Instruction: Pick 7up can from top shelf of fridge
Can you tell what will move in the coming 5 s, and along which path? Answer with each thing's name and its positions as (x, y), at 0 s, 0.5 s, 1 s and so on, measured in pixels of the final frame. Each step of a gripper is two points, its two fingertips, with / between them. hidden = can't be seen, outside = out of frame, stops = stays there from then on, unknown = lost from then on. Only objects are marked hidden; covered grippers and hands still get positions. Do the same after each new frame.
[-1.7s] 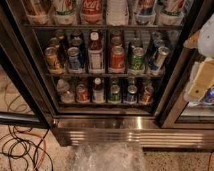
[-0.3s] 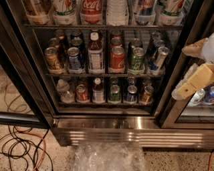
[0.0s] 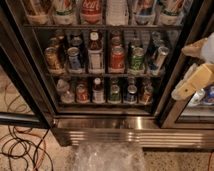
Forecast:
robot gripper with yellow fingers: (174, 96)/(182, 50) (156, 89)/(170, 45) (149, 85)/(165, 42) (140, 80)/(160, 36) (120, 71)/(147, 25) (106, 65)/(138, 18) (96, 60)/(133, 15) (87, 55)/(127, 11) (79, 50)/(124, 10) (70, 37)/(120, 8) (67, 33)/(118, 7)

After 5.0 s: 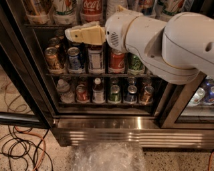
robot gripper with yellow fingers: (67, 33)/(118, 7) (68, 31)/(115, 7) (64, 32)/(110, 7) (58, 35)/(103, 6) (51, 37)/(96, 6) (48, 33)/(96, 4) (48, 27)/(87, 5) (50, 22)/(74, 8) (45, 23)/(71, 8) (42, 23)/(71, 5) (42, 14)/(69, 2)

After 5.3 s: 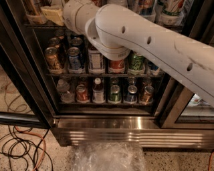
white and green 7up can: (60, 6) (62, 6) (64, 6) (63, 6) (62, 4) (61, 2) (62, 1) stops
robot gripper with yellow fingers: (41, 8)/(68, 0) (47, 11)/(72, 0) (50, 14)/(76, 2) (49, 13)/(75, 2) (46, 7)/(72, 1) (44, 0)/(70, 0) (46, 0)/(71, 0) stops

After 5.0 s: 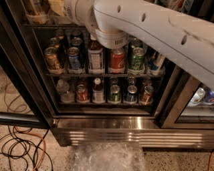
robot gripper with yellow fingers: (48, 0)/(73, 0) (48, 0)/(73, 0) (48, 0)/(73, 0) (47, 0)/(72, 0) (46, 0)/(71, 0) (47, 0)/(72, 0) (49, 0)/(76, 0) (49, 0)/(76, 0) (49, 0)/(76, 0) (51, 3)/(78, 1) (56, 11)/(82, 6)

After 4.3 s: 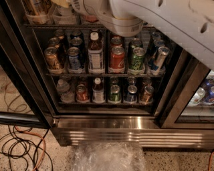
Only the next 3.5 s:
white and green 7up can: hidden hidden hidden (81, 22) (86, 20) (90, 12) (90, 9) (99, 23)
robot gripper with yellow fingers: (49, 0)/(76, 0) (54, 8)/(81, 4) (60, 16)/(86, 9) (65, 21)/(91, 11) (69, 19)/(96, 7) (72, 7)/(99, 2) (71, 3)/(99, 0) (81, 21)/(109, 11)

